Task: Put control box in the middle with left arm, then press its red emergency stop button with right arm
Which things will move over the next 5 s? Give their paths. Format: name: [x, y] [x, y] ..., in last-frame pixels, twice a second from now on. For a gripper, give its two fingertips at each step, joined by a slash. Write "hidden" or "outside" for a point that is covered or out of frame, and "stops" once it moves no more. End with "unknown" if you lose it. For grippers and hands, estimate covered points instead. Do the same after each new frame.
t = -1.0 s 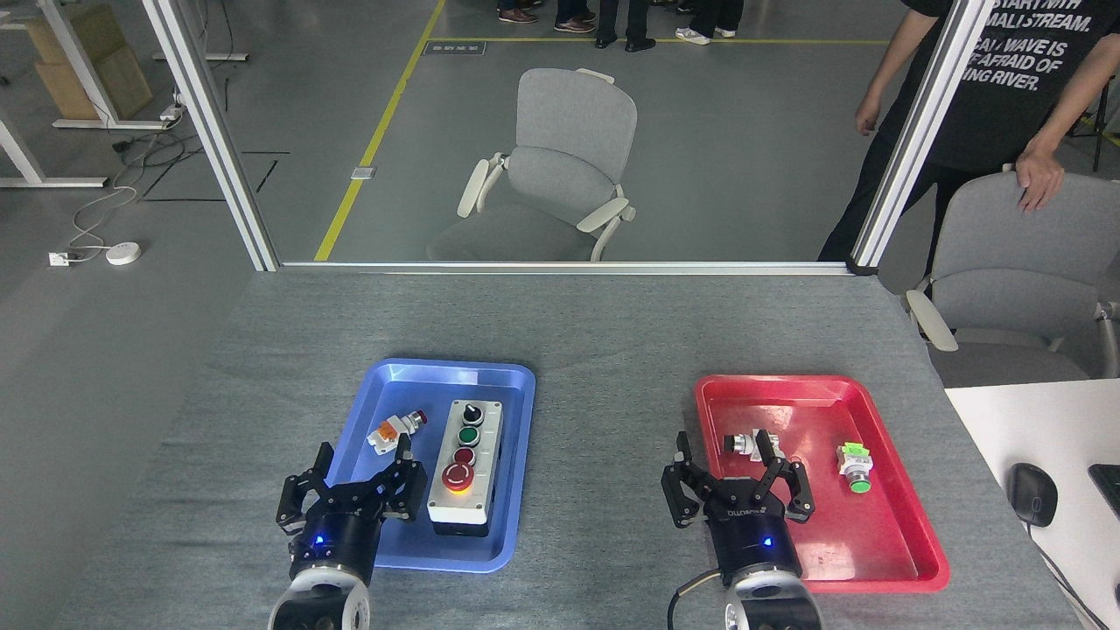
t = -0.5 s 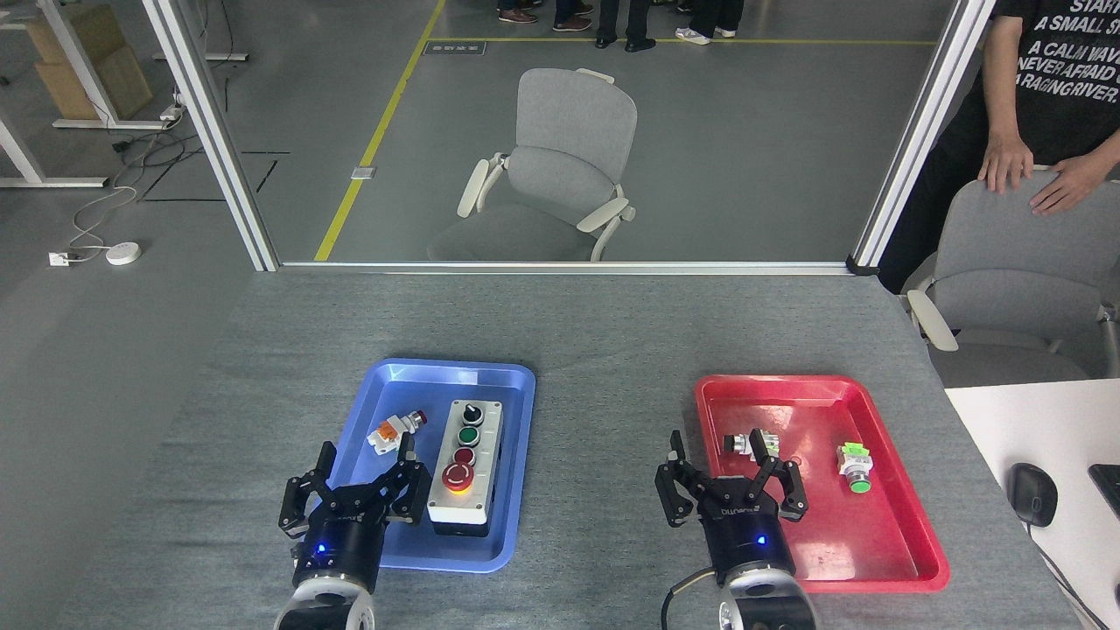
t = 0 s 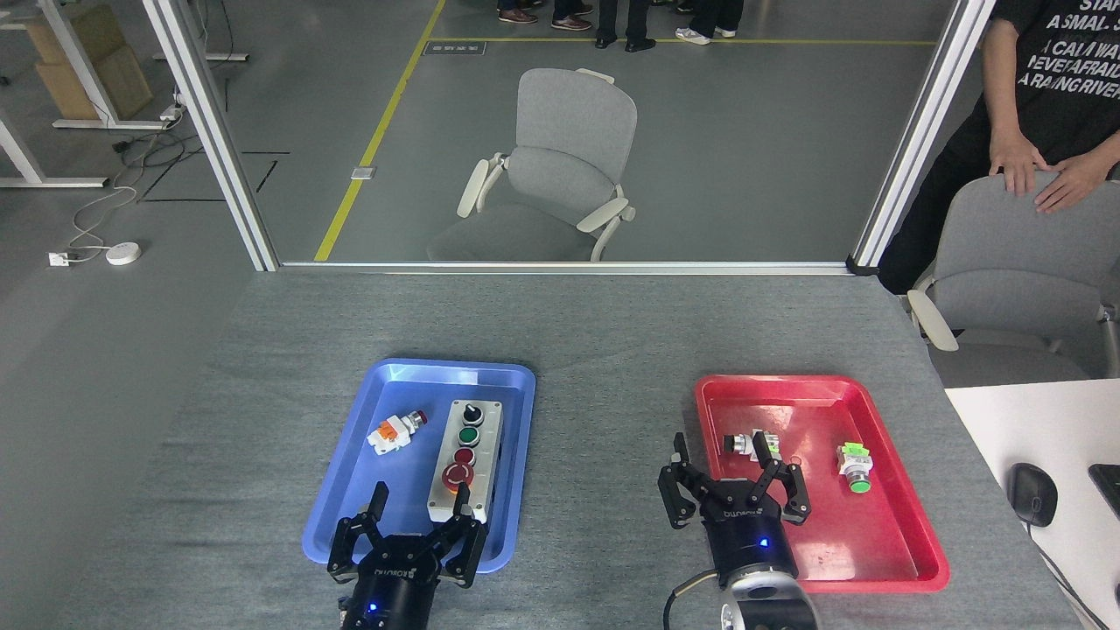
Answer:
grey control box with buttons: [465, 466] [465, 466] [466, 463] [469, 455] [469, 455] [464, 447] [470, 443] [474, 436] [463, 413] [523, 370] [580, 406]
robot's left gripper: [380, 485]/[454, 483] [420, 515]/[492, 515] [426, 505]/[495, 504] [422, 494]/[490, 494] [415, 484]/[481, 484] [427, 452]/[476, 453] [430, 460]/[493, 463] [459, 449]/[476, 450] [456, 425]/[456, 425] [507, 381]/[507, 381] [585, 423]/[585, 423]
robot's right gripper: [752, 435]/[680, 437] [761, 438]/[689, 439] [794, 442]/[721, 437] [823, 450]/[751, 444] [825, 453]/[753, 447] [824, 452]/[752, 447] [815, 444]/[744, 440] [812, 446]/[741, 443] [811, 444]/[739, 440] [812, 437]/[740, 434] [799, 428]/[727, 426]

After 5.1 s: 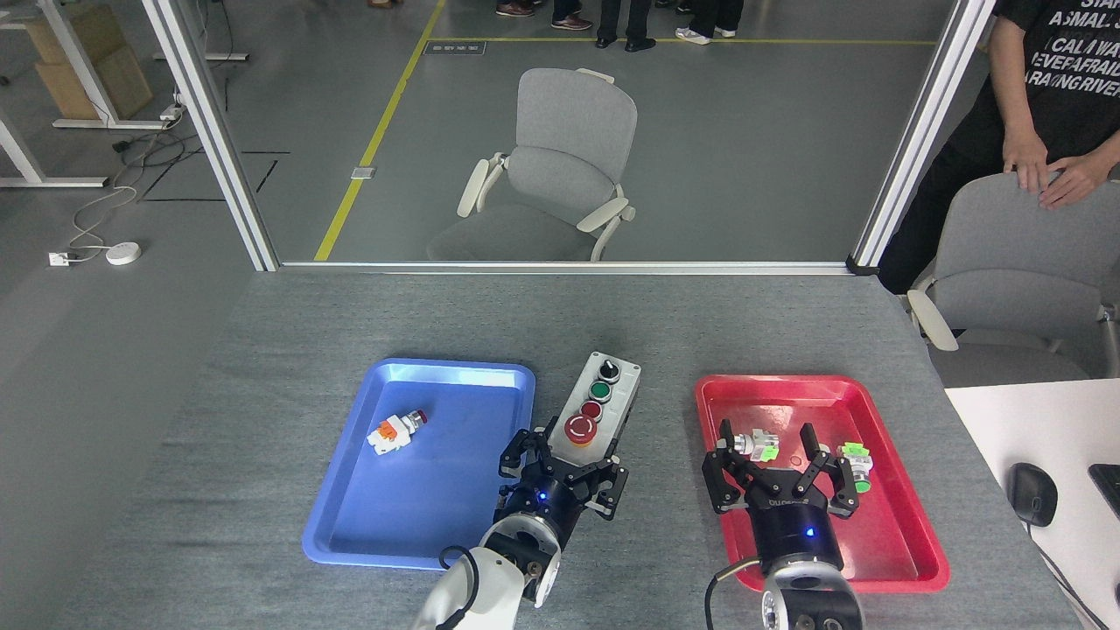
grey control box with buttons: [593, 415] [605, 438] [615, 451] [615, 457] [610, 467] [609, 469] [609, 469] [614, 468] stops
robot's left gripper: [584, 424]/[584, 424] [596, 448]/[596, 448] [587, 454]/[619, 473] [574, 453]/[630, 486] [541, 466]/[602, 497] [384, 436]/[455, 443] [300, 423]/[372, 414] [289, 417]/[362, 406] [291, 416]/[365, 405] [293, 410]/[366, 399] [293, 403]/[367, 393]
robot's right gripper: [799, 426]/[726, 424] [813, 444]/[739, 438] [811, 436]/[738, 433] [809, 433]/[737, 430] [804, 436]/[738, 434] [720, 432]/[718, 432] [632, 445]/[632, 445] [592, 473]/[592, 473] [629, 434]/[629, 434] [795, 430]/[726, 429] [858, 424]/[784, 420]

